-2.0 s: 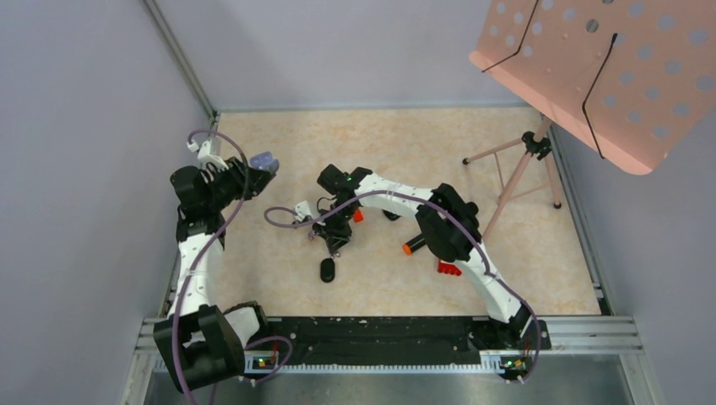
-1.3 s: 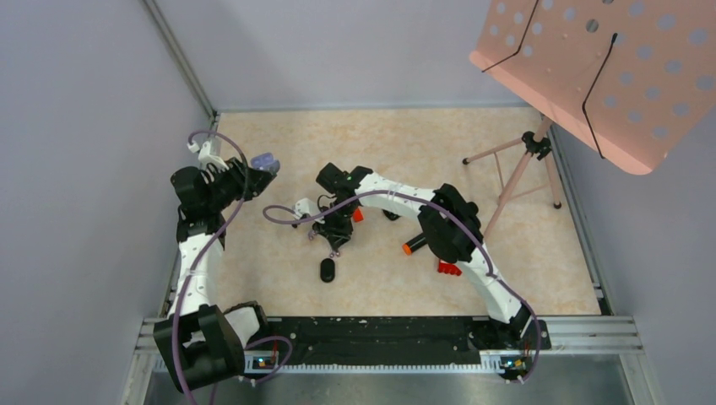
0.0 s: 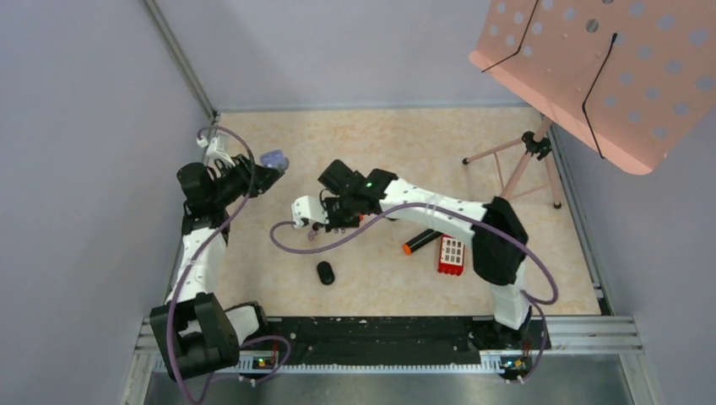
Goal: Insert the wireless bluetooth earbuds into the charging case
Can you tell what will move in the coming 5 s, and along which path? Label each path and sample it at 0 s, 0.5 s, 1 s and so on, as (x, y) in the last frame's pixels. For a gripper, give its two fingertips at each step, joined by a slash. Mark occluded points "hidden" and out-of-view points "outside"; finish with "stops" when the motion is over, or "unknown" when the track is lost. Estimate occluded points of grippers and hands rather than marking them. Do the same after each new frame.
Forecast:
purple charging case: (274, 161) (318, 159) (330, 158) (332, 157) (333, 156) (332, 156) (316, 149) (279, 142) (268, 141) stops
robot's left gripper: (278, 172)/(283, 170) (319, 170)/(323, 173) (333, 170)/(336, 174) (334, 169)/(337, 174) (334, 167)/(337, 173) (332, 167)/(336, 173) (315, 160)/(321, 163) (280, 153)/(286, 153) (270, 152)/(276, 151) stops
robot's right gripper: (338, 224)/(338, 223) (340, 163)/(341, 162) (341, 146)/(341, 145) (341, 151)/(342, 150) (342, 153)/(342, 152) (342, 162)/(343, 156) (348, 176)/(348, 171) (325, 218)/(325, 215) (309, 234)/(311, 223) (307, 233)/(311, 219) (313, 233)/(316, 220)

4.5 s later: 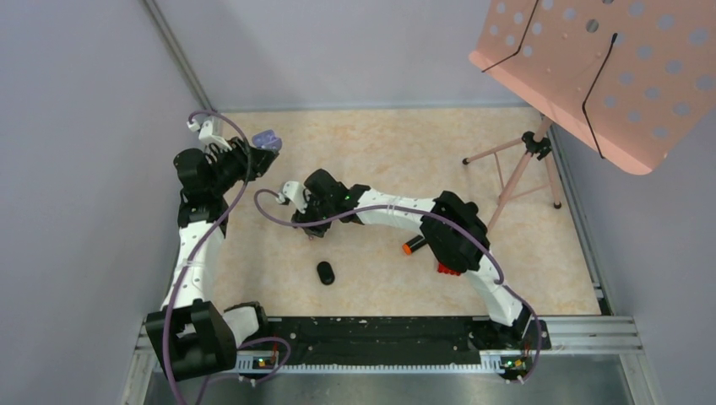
purple charging case: (267, 141) (268, 142) (269, 142) (269, 142) (270, 143) (270, 145) (270, 145) (270, 145) (270, 146) (275, 146) (306, 145)
purple earbud: (312, 235) (326, 234) (337, 234) (343, 234) (347, 234) (346, 234) (343, 233) (338, 230) (334, 230) (345, 212) (356, 165)
robot's left gripper: (270, 152)/(275, 151) (270, 153)/(276, 152) (272, 154)/(278, 152) (272, 153)/(278, 151) (273, 155)/(278, 154) (273, 157)/(279, 156) (273, 157)/(279, 156) (273, 158)/(279, 156) (273, 158)/(278, 156) (276, 156)/(282, 155) (304, 152)/(308, 153)
robot's right gripper: (307, 233)/(311, 219) (315, 233)/(317, 220) (339, 220)/(339, 207) (341, 218)/(344, 214) (353, 229)/(357, 227) (352, 234)/(356, 232) (346, 232)/(349, 230) (341, 227)/(344, 226) (335, 229)/(337, 227) (343, 216)/(343, 216) (361, 144)/(362, 144)

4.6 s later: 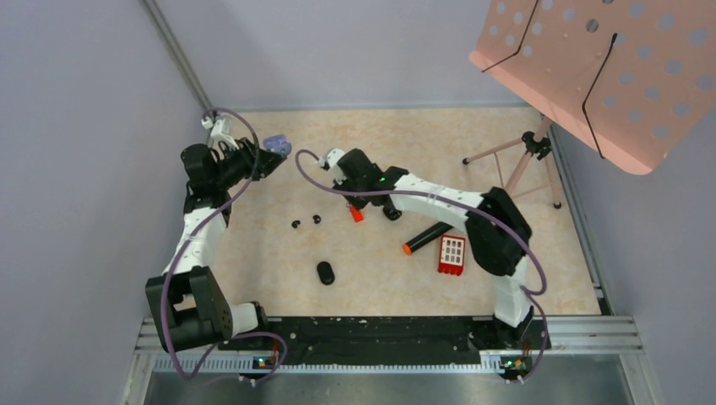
purple charging case: (277, 145) (316, 145) (340, 143) (340, 138) (340, 133) (340, 128) (340, 125) (339, 124) (338, 124) (337, 123) (340, 136)
purple earbud: (349, 206) (359, 150) (365, 116) hidden hidden hidden hidden hidden hidden hidden hidden
robot's left gripper: (280, 156)/(285, 155) (316, 153)/(320, 154) (341, 152)/(345, 155) (343, 143)/(347, 149) (341, 142)/(345, 148) (340, 140)/(345, 147) (340, 136)/(345, 143) (340, 136)/(345, 142) (339, 135)/(344, 141) (336, 131)/(342, 137) (342, 149)/(346, 158)
robot's right gripper: (352, 199)/(352, 198) (365, 132)/(365, 131) (371, 101)/(371, 100) (362, 108)/(363, 108) (342, 116)/(342, 115) (335, 121)/(335, 120) (333, 122)/(333, 122) (333, 121)/(333, 120) (332, 122)/(333, 121) (336, 124)/(338, 123) (345, 132)/(346, 128)

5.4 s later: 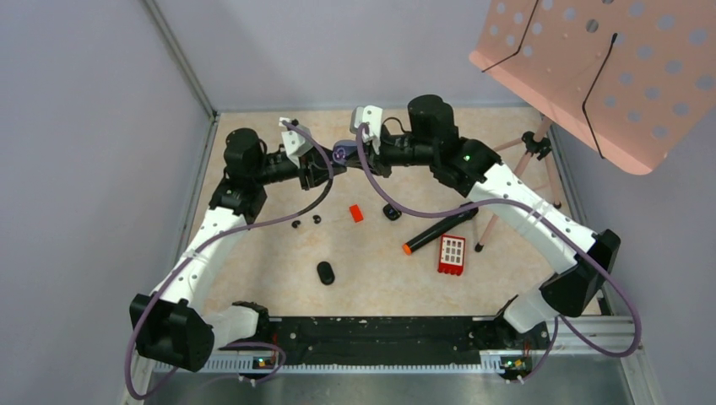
purple charging case: (345, 152) (344, 154) (343, 153) (342, 151) (343, 151) (345, 154) (346, 164) (347, 165) (354, 209) (359, 226) (358, 228)
robot's left gripper: (343, 158)/(347, 167) (343, 160)/(346, 170) (342, 160)/(345, 169) (341, 158)/(344, 167) (342, 156)/(345, 164) (342, 158)/(345, 168) (342, 167)/(345, 177) (342, 165)/(347, 171) (350, 216)/(354, 217) (356, 233)/(360, 234) (350, 234)/(359, 236)
robot's right gripper: (345, 162)/(346, 158) (345, 160)/(347, 152) (341, 164)/(344, 151) (341, 156)/(342, 153) (342, 151)/(343, 148) (339, 173)/(347, 144) (340, 181)/(346, 149) (367, 173)/(379, 142) (398, 190)/(415, 168) (403, 187)/(421, 168) (399, 190)/(416, 174)

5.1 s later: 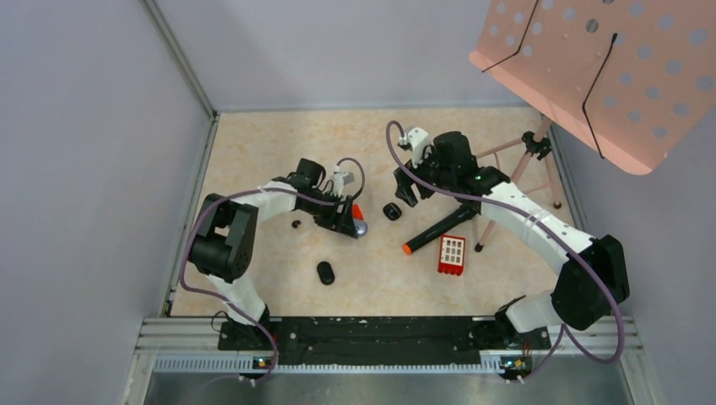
black oval charging case: (324, 272) (324, 272) (324, 272) (324, 272) (324, 272) (324, 272) hidden hidden (357, 186) stops
robot's left gripper: (345, 232)/(357, 236) (299, 177)/(319, 181) (264, 209)/(284, 199) (248, 216)/(265, 201) (229, 207)/(246, 190) (234, 211)/(251, 194) (238, 211)/(253, 194) (255, 193)/(271, 186) (322, 148)/(329, 180) (354, 175)/(349, 193) (367, 180)/(365, 187)
robot's right gripper: (397, 193)/(415, 176) (384, 203)/(392, 185) (341, 241)/(342, 223) (322, 255)/(330, 235) (324, 279)/(338, 259) (321, 282)/(336, 264) (327, 276)/(336, 263) (348, 263)/(353, 253) (365, 197)/(365, 182) stops

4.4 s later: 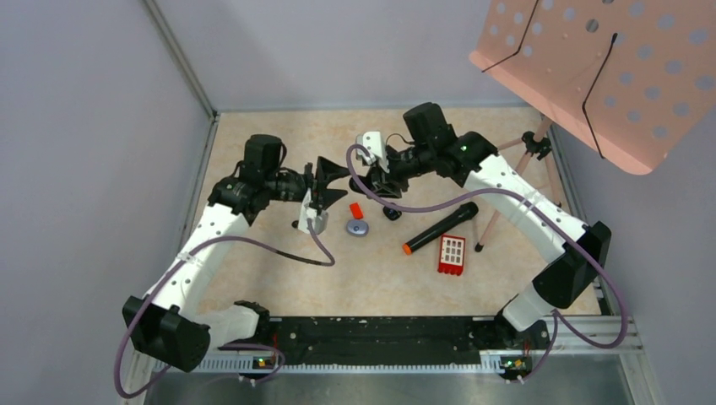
black oval charging case: (359, 185) (360, 183) (363, 180) (367, 177) (364, 174) (360, 168) (355, 163) (353, 166) stops
robot's left gripper: (352, 172)/(348, 192) (366, 181)/(364, 188) (362, 176)/(361, 187) (362, 175)/(365, 185) (362, 170)/(366, 179) (352, 155)/(363, 178) (350, 165)/(354, 180) (352, 166)/(354, 174) stops
robot's right gripper: (368, 194)/(367, 179) (369, 196)/(367, 182) (372, 186)/(376, 156) (373, 175)/(374, 159) (370, 181)/(370, 167) (367, 171)/(367, 164) (362, 163)/(363, 157) (361, 172)/(361, 166) stops

